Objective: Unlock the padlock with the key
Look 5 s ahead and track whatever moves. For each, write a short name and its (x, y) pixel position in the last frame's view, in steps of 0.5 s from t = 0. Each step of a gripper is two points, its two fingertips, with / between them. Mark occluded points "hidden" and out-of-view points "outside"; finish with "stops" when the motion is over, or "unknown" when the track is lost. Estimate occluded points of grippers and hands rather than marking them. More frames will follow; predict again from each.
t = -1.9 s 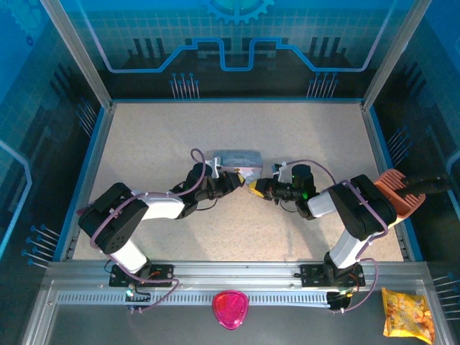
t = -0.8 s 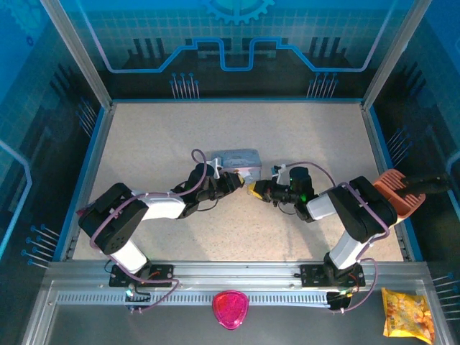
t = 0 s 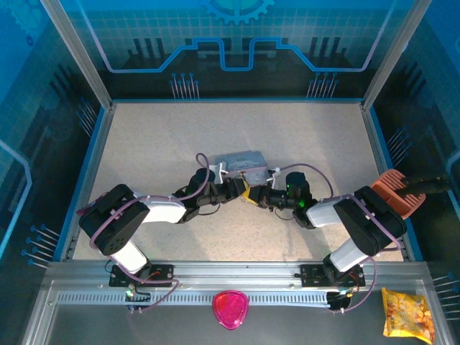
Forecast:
light blue tin box: (242, 168) (243, 170) (244, 171) (243, 172) (245, 175) (247, 177) stops
small metal key: (244, 196) (247, 198) (247, 197) (249, 198) (242, 210) hidden hidden hidden hidden hidden hidden
robot's left gripper: (246, 188)/(248, 187) (247, 189)/(248, 188) (247, 188)/(248, 188) (245, 190)/(246, 189) (247, 193)/(248, 193) (246, 196)/(248, 196) (242, 203)/(246, 202) (220, 202)/(229, 199) (211, 200)/(221, 196) stops
robot's right gripper: (244, 194)/(244, 194) (247, 195)/(248, 195) (248, 194)/(248, 194) (250, 193)/(251, 193) (252, 190)/(252, 190) (257, 190)/(261, 191) (253, 207)/(260, 208) (240, 215)/(251, 215) (238, 216)/(247, 216) (236, 217)/(242, 217) (238, 222)/(246, 222)

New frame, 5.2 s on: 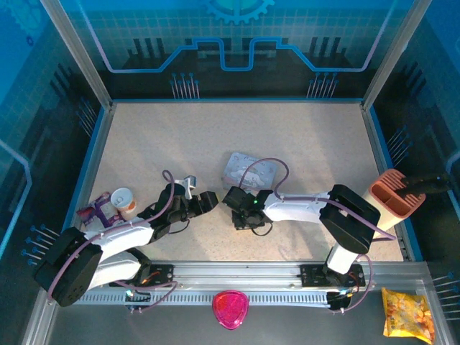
robot's left gripper: (207, 202)/(218, 198) (207, 203)/(218, 198) (207, 203)/(218, 199) (207, 203)/(218, 199) (207, 203)/(218, 199) (207, 203)/(218, 199) (207, 203)/(218, 199) (207, 203)/(218, 199) (207, 203)/(218, 198) (207, 202)/(218, 198) (215, 197)/(225, 192)
robot's right gripper: (240, 223)/(245, 222) (241, 220)/(241, 220) (240, 218)/(241, 218) (239, 225)/(245, 224) (238, 225)/(245, 224) (236, 225)/(243, 224) (234, 225)/(242, 224) (231, 225)/(239, 223) (232, 226)/(239, 224) (236, 224)/(237, 224) (233, 209)/(233, 209)

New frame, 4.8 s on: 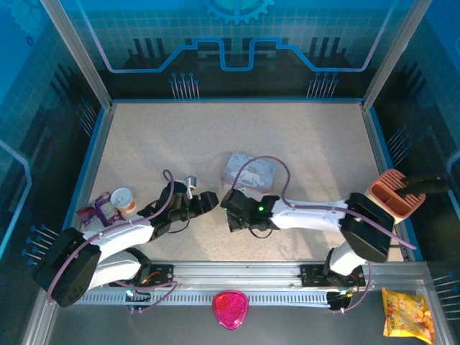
robot's left gripper: (207, 204)/(218, 199) (223, 194)/(233, 190) (222, 197)/(228, 194) (226, 195)/(227, 195) (224, 179)/(224, 179) (233, 170)/(233, 170) (237, 174)/(237, 174) stops
robot's right gripper: (235, 218)/(236, 218) (230, 204)/(230, 204) (227, 200)/(228, 200) (227, 202)/(228, 201) (242, 190)/(251, 188) (239, 183)/(244, 184) (238, 185)/(241, 184) stops

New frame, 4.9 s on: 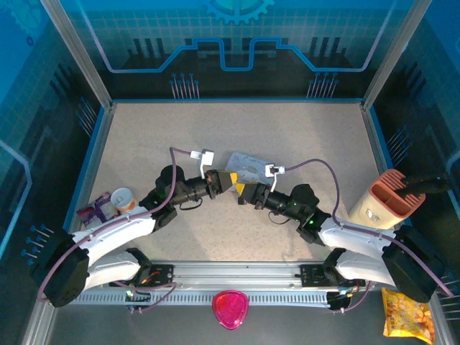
small metal key: (236, 183) (238, 183) (246, 186) (257, 191) (259, 193) (260, 198) (258, 204) (257, 211) (255, 212) (254, 210) (254, 208)
robot's left gripper: (237, 174)/(237, 174) (236, 173)/(237, 173) (223, 177)/(233, 178) (222, 202)/(235, 203) (236, 199)/(249, 201) (239, 198)/(246, 199) (240, 199)/(247, 200) (244, 203)/(250, 202) (245, 201)/(251, 198) stops
robot's right gripper: (237, 185)/(238, 185) (238, 185)/(238, 185) (252, 186)/(252, 186) (261, 194)/(261, 194) (264, 196)/(264, 195) (265, 196)/(265, 196) (265, 211)/(265, 211) (262, 217)/(262, 217) (259, 215)/(260, 215) (259, 212)/(260, 212) (259, 210)/(259, 210)

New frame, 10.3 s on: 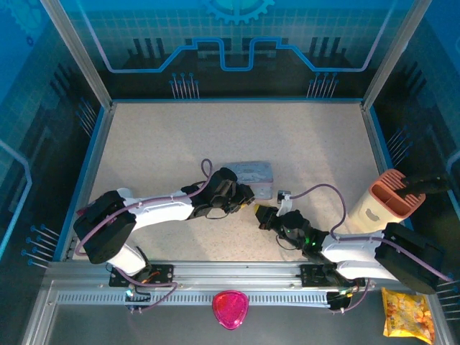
small padlock: (248, 202) (245, 203) (241, 203) (237, 201) (237, 201) (236, 201) (237, 201) (239, 198) (238, 199) stops
small metal key: (254, 204) (249, 206) (244, 206) (240, 205) (240, 205) (239, 205) hidden (241, 203) stops
robot's left gripper: (248, 201)/(253, 196) (247, 202)/(252, 198) (236, 201)/(241, 198) (234, 201)/(240, 197) (235, 200)/(240, 196) (235, 200)/(240, 196) (235, 200)/(240, 196) (237, 198)/(238, 197) (235, 198)/(235, 198) stops
robot's right gripper: (257, 205)/(257, 205) (254, 205)/(256, 205) (251, 206)/(259, 201) (243, 216)/(249, 208) (240, 210)/(246, 203) (239, 206)/(244, 201) (241, 204)/(243, 201) (241, 205)/(241, 204) (245, 212)/(249, 209) (241, 209)/(247, 205) (242, 206)/(244, 205)

